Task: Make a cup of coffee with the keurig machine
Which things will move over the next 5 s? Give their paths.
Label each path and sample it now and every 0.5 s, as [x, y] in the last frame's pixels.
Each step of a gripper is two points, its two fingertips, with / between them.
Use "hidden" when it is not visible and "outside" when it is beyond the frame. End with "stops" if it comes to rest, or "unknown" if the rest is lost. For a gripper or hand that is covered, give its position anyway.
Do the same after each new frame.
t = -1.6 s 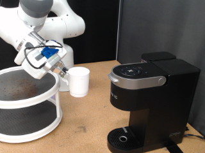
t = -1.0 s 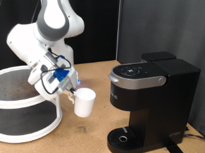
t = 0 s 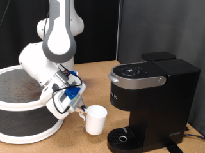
white mug: [95, 120] [100, 122] [104, 124] [113, 124] [121, 125] [122, 127] stops
white robot gripper: [82, 112]/[85, 108] [87, 114]/[89, 110] [91, 116]/[94, 112] [100, 117]/[102, 113] [108, 117]/[110, 113] [109, 120]/[111, 116] [106, 126]/[109, 116] [95, 122]/[100, 108] [91, 119]/[94, 102] [101, 102]/[101, 87] [106, 86]/[105, 73]

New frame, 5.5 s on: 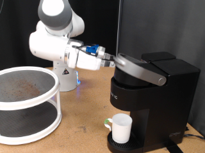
black coffee machine lid with silver handle: [138, 70] [156, 58] stops
white robot gripper: [114, 64]/[114, 58] [121, 43]/[120, 38] [127, 22]/[125, 18] [128, 10]/[126, 7] [136, 5]/[133, 3] [152, 1]/[149, 1] [168, 2]/[164, 4] [180, 11]/[175, 11] [180, 20]/[175, 19] [175, 23]/[171, 23] [176, 23]/[172, 24]

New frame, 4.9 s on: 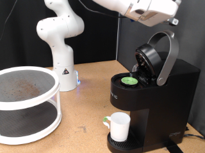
black coffee machine lid with silver handle: [156, 58] [156, 58] [156, 58] [154, 58] [153, 58] [155, 58] [156, 58] [156, 58] [156, 58] [156, 58] [149, 59]
white robot gripper: [176, 23]/[172, 24] [176, 23]/[172, 24] [171, 26]/[167, 26] [163, 26]/[160, 27] [145, 33]/[141, 33] [135, 36]/[132, 35] [149, 16]/[145, 15] [165, 18]/[162, 17] [184, 18]/[179, 18] [184, 29]/[180, 28] [173, 41]/[168, 40]

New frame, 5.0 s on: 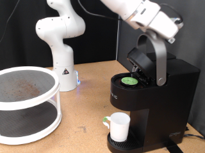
black coffee machine lid with silver handle: [149, 59] [142, 65] [138, 74] [137, 76] stops
white robot gripper: [173, 41]/[168, 40] [155, 50]/[152, 49] [140, 61]/[138, 59] [137, 62]/[136, 59] [140, 47]/[139, 44] [143, 34]/[141, 32] [146, 36]/[143, 37] [146, 40]/[141, 42] [141, 40]/[136, 41] [137, 51]/[133, 51] [134, 64]/[130, 64]

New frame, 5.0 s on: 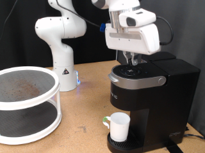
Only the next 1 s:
white robot gripper: [134, 64]/[130, 64] [134, 71]/[130, 70] [133, 71]/[129, 70]

